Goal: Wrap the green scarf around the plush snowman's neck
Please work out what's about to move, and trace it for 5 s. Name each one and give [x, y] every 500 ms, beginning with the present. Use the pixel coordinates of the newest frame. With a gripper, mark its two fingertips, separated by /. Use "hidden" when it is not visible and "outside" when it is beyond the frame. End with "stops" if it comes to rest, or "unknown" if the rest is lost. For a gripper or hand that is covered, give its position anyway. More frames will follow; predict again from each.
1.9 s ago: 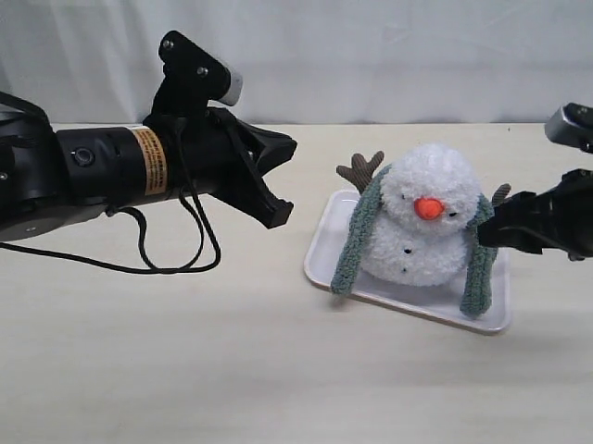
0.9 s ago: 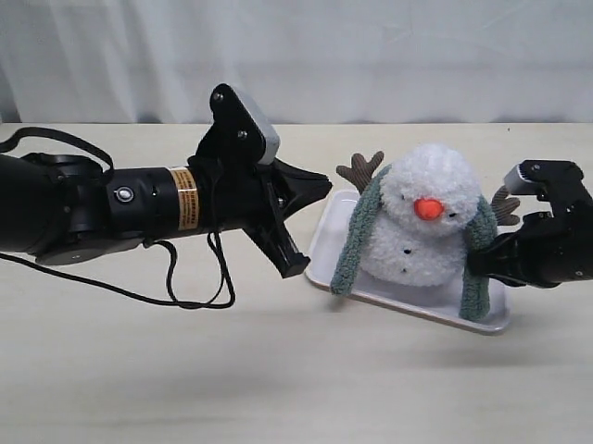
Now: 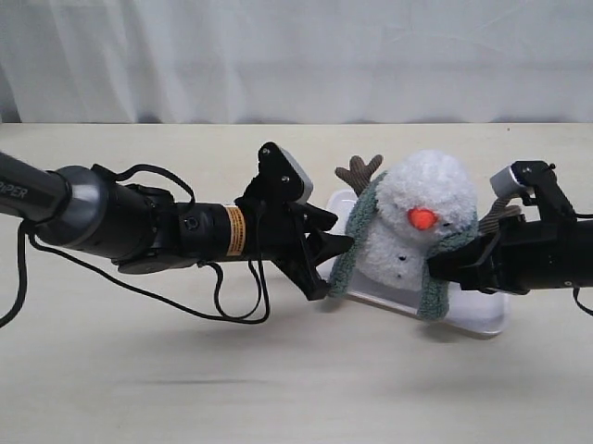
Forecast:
green knitted scarf: [401, 244] [399, 246] [404, 247] [406, 253] [397, 276] [399, 268] [395, 259] [403, 247] [409, 264] [410, 269] [411, 269]
white plush snowman: [416, 222] [415, 223] [419, 223] [418, 227] [410, 239] [410, 234] [412, 229] stops
white rectangular tray: [410, 262] [410, 264] [412, 264] [410, 264] [405, 270] [403, 272] stops
robot's left gripper: [334, 221]/[350, 245] [343, 229]/[363, 259] [360, 235]/[382, 264] [381, 241]/[382, 242] [370, 283]/[371, 283] [368, 288]/[369, 288] [357, 251]/[385, 280] [366, 221]/[395, 255] [385, 164]/[415, 200] [395, 117]/[395, 117] [295, 77]/[295, 77]
robot's right gripper: [434, 266]/[437, 265] [430, 272]/[432, 271] [429, 272]/[432, 271] [427, 280]/[429, 279] [415, 296]/[417, 295] [411, 301]/[413, 301] [399, 289]/[418, 280] [403, 284]/[417, 276] [404, 255]/[417, 247] [440, 201]/[442, 199] [542, 147]/[546, 146]

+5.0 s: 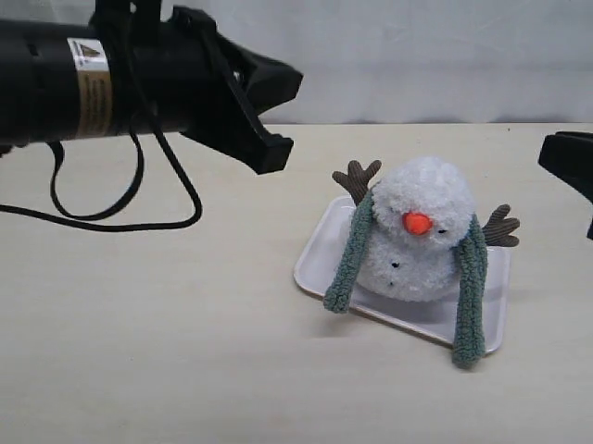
green knitted scarf: [411, 269] [412, 269] [416, 270] [414, 270] [415, 269] [414, 265] [414, 266] [413, 267] [400, 264] [393, 264] [394, 266]
robot's left gripper: [291, 85]/[291, 85] [319, 218]/[345, 245] [338, 236]/[362, 260] [344, 236]/[372, 258] [365, 274]/[367, 276] [369, 247]/[369, 248] [372, 250]/[372, 251] [373, 255]/[374, 255] [307, 245]/[308, 245] [314, 263]/[315, 264] [310, 276]/[327, 291]
robot's right gripper: [544, 148]/[548, 147] [482, 134]/[501, 136] [464, 148]/[482, 151] [454, 152]/[471, 155] [453, 152]/[469, 155] [446, 154]/[461, 158] [439, 153]/[441, 154] [413, 170]/[416, 170] [416, 172]/[418, 172] stops

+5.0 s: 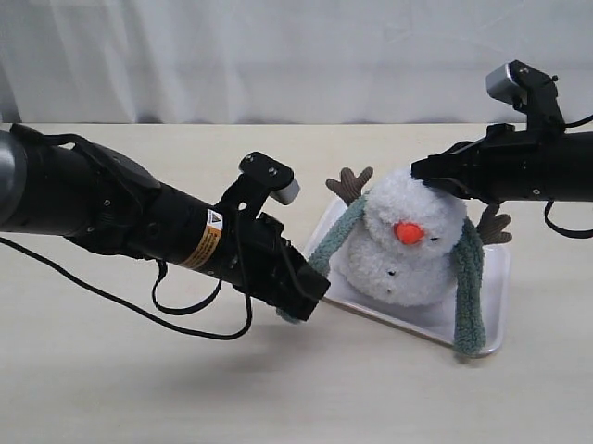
green knitted scarf: [393, 265] [417, 267] stops
robot's left gripper: [312, 277]/[325, 290] [334, 300]/[356, 336] [345, 300]/[364, 338] [287, 149]/[287, 149] [178, 149]/[178, 149] [82, 23]/[82, 23] outside outside outside outside outside
robot's right gripper: [416, 176]/[418, 176] [421, 159]/[424, 159] [439, 108]/[441, 108] [569, 66]/[574, 65] outside outside outside outside stops

